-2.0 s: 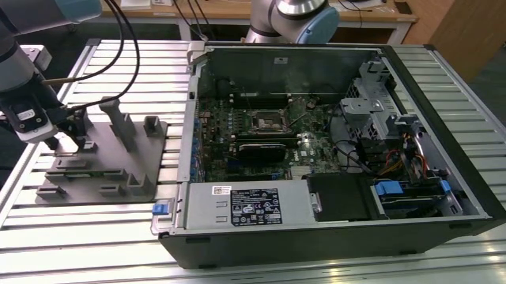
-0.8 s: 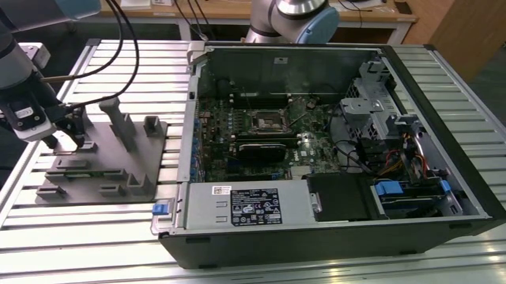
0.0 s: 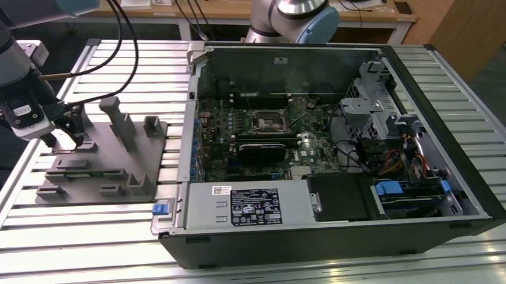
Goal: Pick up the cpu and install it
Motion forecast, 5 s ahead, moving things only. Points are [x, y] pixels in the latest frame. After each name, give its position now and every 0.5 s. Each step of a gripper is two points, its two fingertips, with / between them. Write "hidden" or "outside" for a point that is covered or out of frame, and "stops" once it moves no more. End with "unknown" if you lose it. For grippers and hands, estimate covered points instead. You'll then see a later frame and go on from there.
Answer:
silver CPU chip: [63, 140] [63, 140] [63, 139] [62, 139] [62, 138] [62, 138] [62, 137] [61, 137] [60, 136] [58, 134] [57, 132]
gripper: [83, 147]/[60, 148] [83, 146]/[60, 147] [83, 146]/[59, 147] [82, 145]/[59, 146] [82, 145]/[58, 146] [82, 144]/[58, 146] [82, 144]/[58, 146] [81, 144]/[58, 145] [80, 142]/[56, 143] [79, 140]/[55, 142] [77, 138]/[53, 139]

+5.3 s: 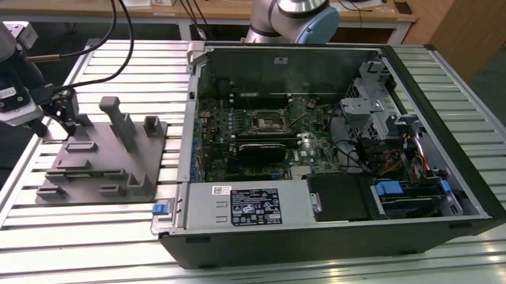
silver CPU chip: [55, 131] [54, 129] [52, 128] [51, 127] [50, 126] [49, 125] [48, 124] [47, 123] [46, 122] stops
gripper: [76, 137]/[52, 138] [75, 135]/[50, 136] [74, 134]/[49, 135] [73, 132]/[48, 133] [72, 131]/[47, 132] [72, 130]/[46, 131] [71, 129]/[46, 130] [70, 128]/[45, 129] [70, 127]/[44, 128] stops

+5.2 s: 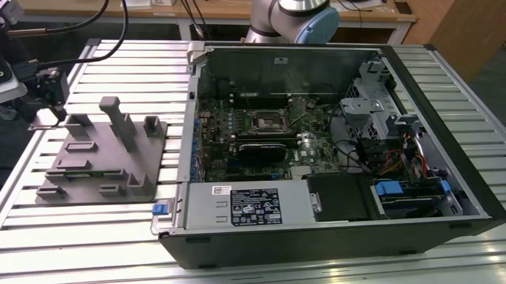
silver CPU chip: [43, 119] [42, 118] [41, 116] [40, 115] [39, 114] [38, 112] [37, 111] [36, 109] [35, 107] [33, 105] [31, 102]
gripper: [67, 123]/[41, 125] [66, 122]/[40, 123] [65, 121]/[39, 122] [65, 119]/[38, 120] [64, 118]/[37, 119] [63, 117]/[36, 118] [62, 115]/[35, 116] [61, 114]/[34, 115] [60, 112]/[33, 113] [58, 110]/[31, 111] [57, 108]/[29, 109]

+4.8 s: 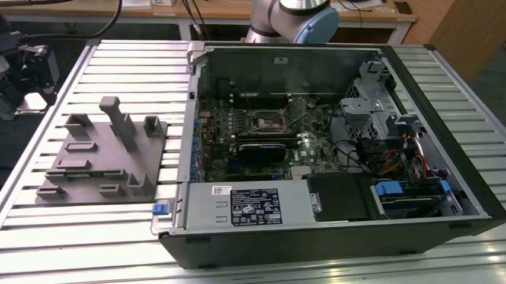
silver CPU chip: [32, 103] [30, 101] [28, 99] [27, 98] [25, 96] [24, 94] [22, 92] [20, 90] [19, 87] [17, 85] [15, 82]
gripper: [58, 109]/[30, 110] [56, 107]/[28, 108] [55, 105]/[27, 106] [54, 103]/[26, 104] [53, 102]/[25, 103] [52, 100]/[23, 101] [51, 99]/[22, 99] [50, 97]/[21, 98] [48, 94]/[19, 95] [46, 91]/[16, 92] [44, 89]/[14, 90]

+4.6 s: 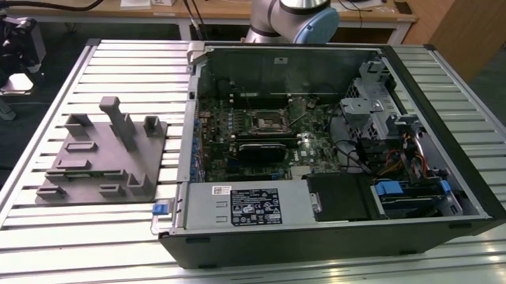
silver CPU chip: [17, 84] [15, 82] [13, 79] [11, 76] [9, 73] [7, 69] [5, 65] [2, 62] [1, 56] stops
gripper: [46, 91]/[16, 92] [44, 88]/[14, 89] [42, 86]/[12, 87] [41, 83]/[10, 84] [38, 80]/[8, 81] [36, 77]/[5, 77] [34, 74]/[3, 74] [32, 70]/outside [29, 66]/outside [27, 63]/outside [27, 63]/outside

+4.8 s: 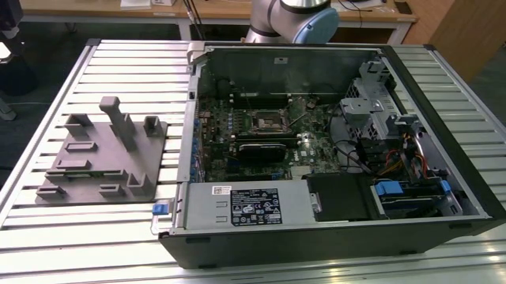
silver CPU chip: [0, 52] [2, 52] [4, 53] [6, 53] [7, 52] [8, 52] [6, 46] [2, 38] [5, 37] [9, 36] [13, 36]
gripper: [27, 63]/outside [28, 62]/outside [31, 62]/outside [36, 62]/[4, 63] [40, 62]/[7, 63] [41, 61]/[8, 62] [39, 59]/[6, 59] [32, 49]/outside [34, 47]/outside [40, 47]/[6, 47] [45, 47]/[11, 48]

